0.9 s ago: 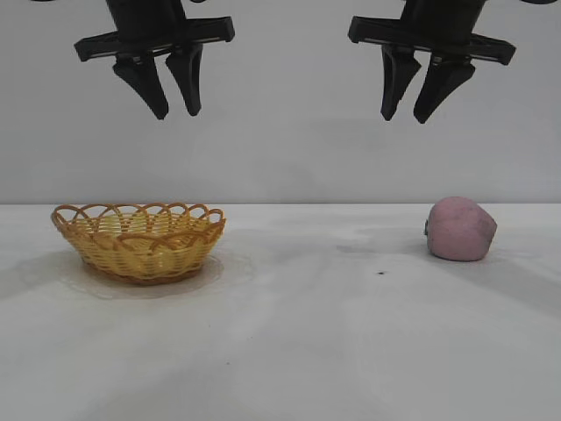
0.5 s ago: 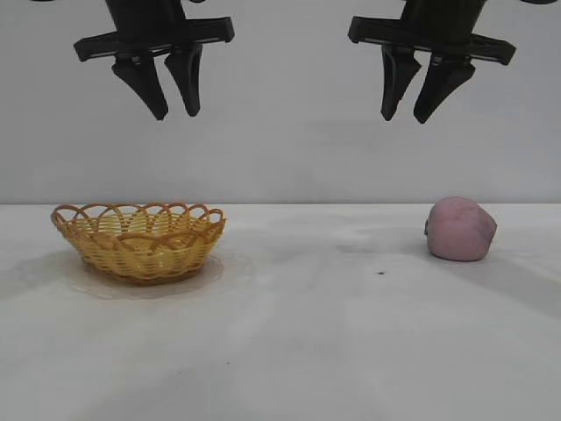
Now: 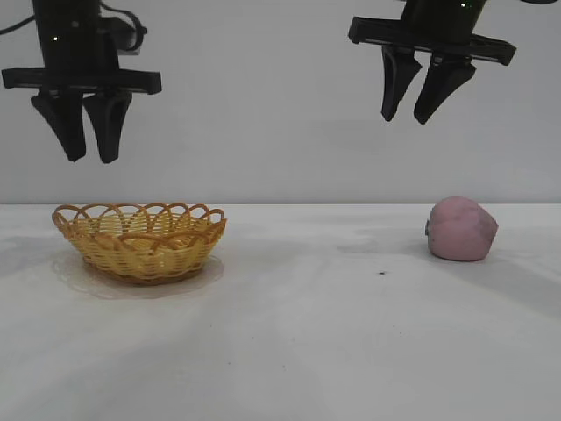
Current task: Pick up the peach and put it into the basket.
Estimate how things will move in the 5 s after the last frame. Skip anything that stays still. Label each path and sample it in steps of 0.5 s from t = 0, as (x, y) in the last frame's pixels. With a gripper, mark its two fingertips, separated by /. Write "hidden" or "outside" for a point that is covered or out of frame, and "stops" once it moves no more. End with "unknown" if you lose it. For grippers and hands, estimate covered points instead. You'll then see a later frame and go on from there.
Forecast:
yellow wicker basket: (139, 243) (144, 241) (187, 240) (267, 246) (286, 254) stops
pink peach: (460, 229) (460, 229) (460, 229) (460, 229) (460, 229) (460, 229) (460, 229) (460, 229) (460, 229) (453, 224) (435, 212)
left gripper: (74, 160)/(108, 162) (80, 207)/(113, 209) (112, 230)/(123, 227) (166, 246)/(181, 235) (156, 247)/(206, 221) (42, 202)/(78, 191) outside outside outside outside outside
right gripper: (387, 121)/(422, 124) (387, 121)/(422, 124) (388, 122)/(422, 124) (391, 125)/(426, 127) (392, 125)/(427, 128) (392, 125)/(427, 128) (392, 126)/(427, 128) (394, 128)/(429, 130) (396, 130)/(430, 131) (412, 150)/(442, 148) (419, 182)/(437, 178)

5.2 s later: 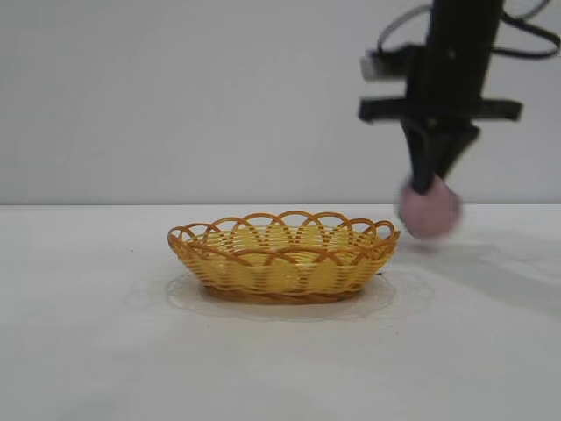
pink peach: (430, 208) (304, 209) (284, 234) stops
right gripper: (421, 193)/(436, 188) (299, 189)/(317, 184) (257, 215)/(309, 213) (384, 128)/(440, 124) (519, 149)/(544, 149) outside outside outside outside outside outside

